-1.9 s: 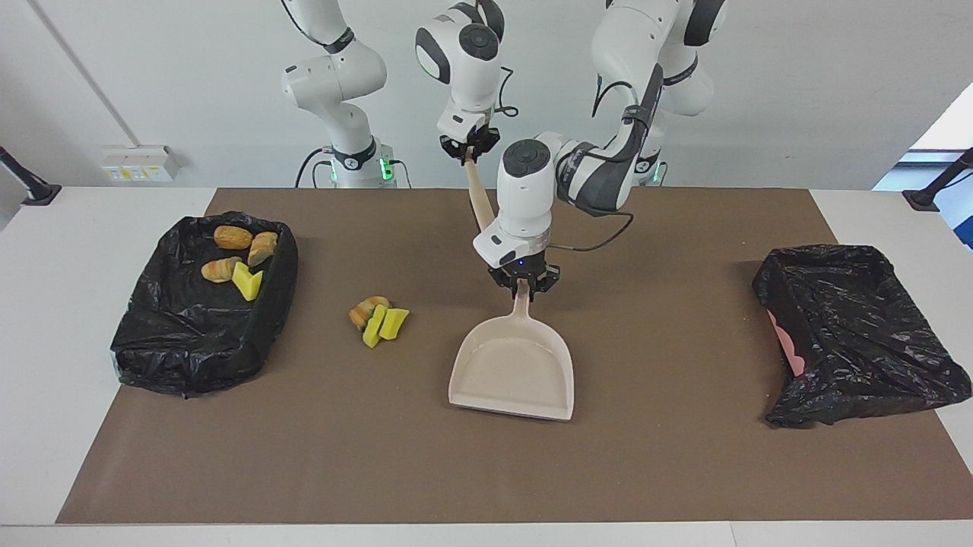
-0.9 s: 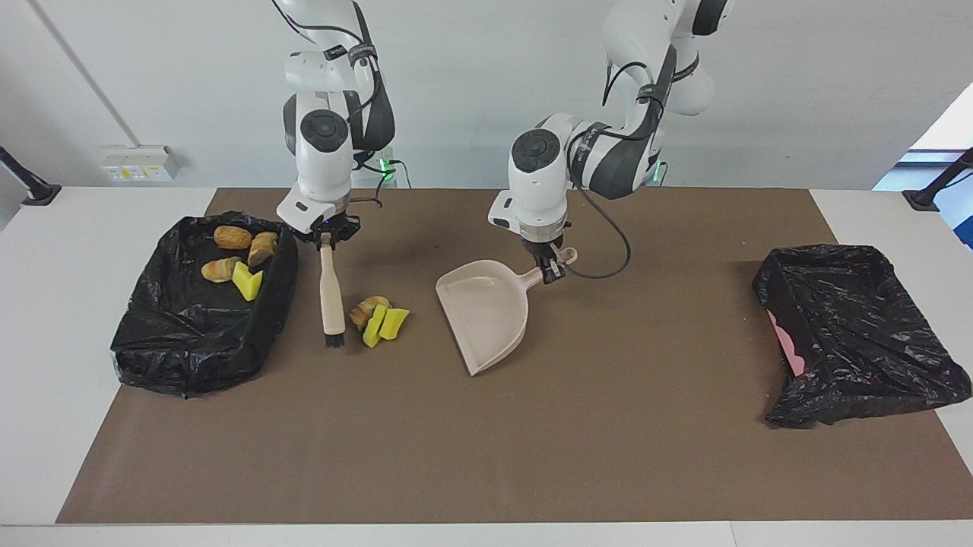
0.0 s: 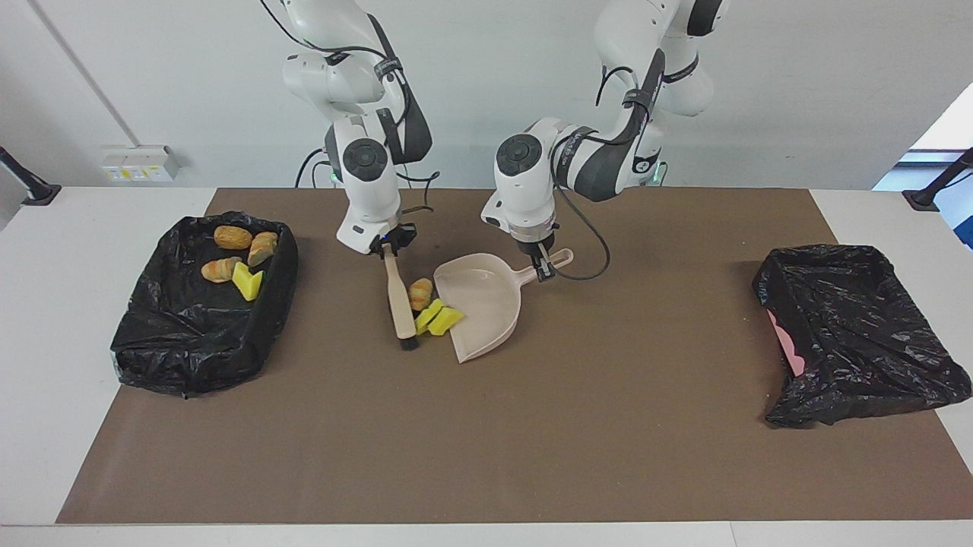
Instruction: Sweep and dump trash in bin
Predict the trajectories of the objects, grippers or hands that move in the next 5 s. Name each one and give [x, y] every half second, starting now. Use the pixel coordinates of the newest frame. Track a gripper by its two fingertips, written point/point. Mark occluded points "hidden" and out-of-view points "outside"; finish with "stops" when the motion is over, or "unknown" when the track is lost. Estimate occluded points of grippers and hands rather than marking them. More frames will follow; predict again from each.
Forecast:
beige dustpan: [483, 302] [483, 301] [482, 304] [524, 321] [609, 318] [741, 300] [827, 286] [885, 282] [922, 281] [929, 269] [903, 268]
beige hand brush with black bristles: [398, 298] [446, 291] [417, 253] [443, 224] [480, 220] [492, 221] stops
piece of bread: [421, 293] [469, 283] [471, 287] [513, 301] [595, 298] [719, 282] [799, 270] [856, 268] [886, 270] [854, 281] [832, 292]
long yellow and green sponge piece: [429, 316] [469, 309] [470, 311] [511, 330] [600, 327] [738, 308] [830, 295] [882, 294] [903, 300] [885, 313] [871, 325]
short yellow sponge piece: [445, 321] [489, 308] [490, 311] [531, 330] [621, 327] [760, 305] [850, 289] [903, 287] [924, 290] [891, 293] hidden
robot's left gripper: [539, 268]/[544, 279] [538, 266]/[542, 277] [539, 277]/[544, 288] [598, 298]/[602, 310] [694, 283]/[702, 295] [810, 262]/[822, 274] [905, 234]/[921, 243] outside outside outside outside
robot's right gripper: [418, 253]/[429, 251] [434, 237]/[446, 234] [404, 195]/[416, 194] [442, 175]/[453, 175] [487, 181]/[497, 181] [484, 184]/[494, 185] [483, 186]/[493, 187] [475, 195]/[511, 194] [451, 214]/[492, 215] [403, 223]/[449, 224] [294, 232]/[343, 234]

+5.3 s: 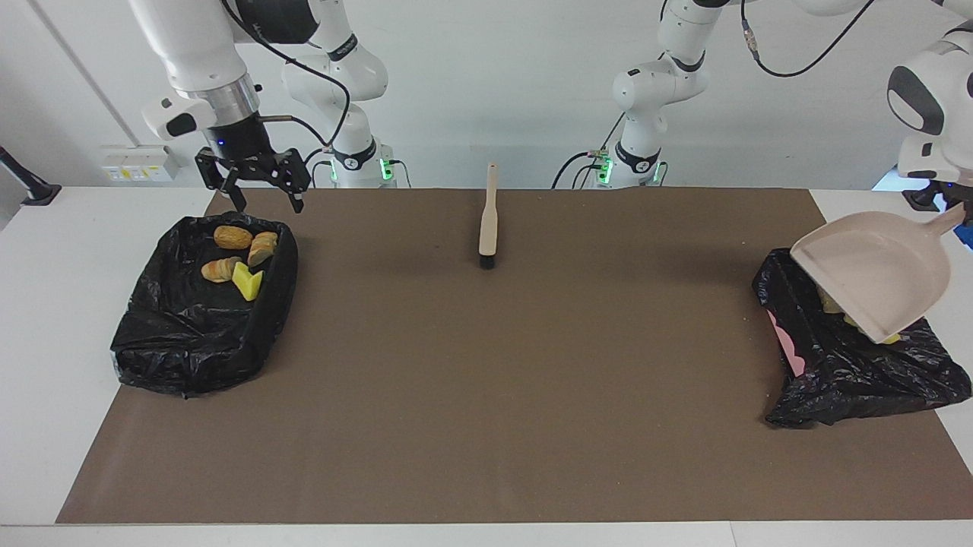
beige dustpan: [877, 272] [750, 306] [640, 326] [561, 341] [518, 358] [494, 370] stops
robot's left gripper: [962, 207]/outside [799, 240]/[815, 248] [658, 259]/[673, 263] [561, 274]/[576, 276] [506, 287]/[521, 287] [485, 309]/[500, 310] [473, 304]/[501, 305] [469, 284]/[512, 286] [553, 220]/[601, 223] [655, 177]/[708, 184] [710, 153]/[766, 160]
robot's right gripper: [247, 211]/[300, 213] [191, 158]/[249, 160] stops

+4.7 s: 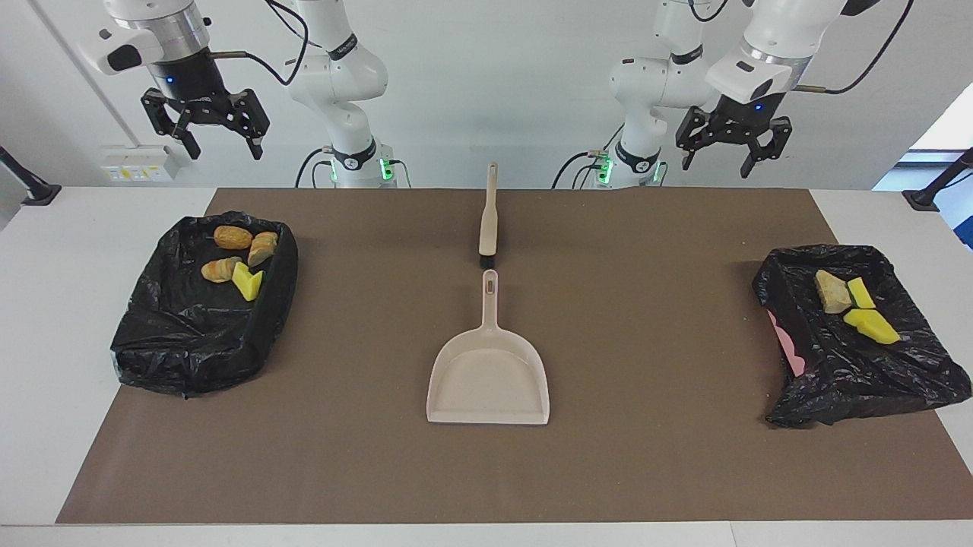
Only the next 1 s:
robot's left gripper: [687, 167]/[742, 173] [719, 160]/[776, 166] [726, 162]/[782, 168]

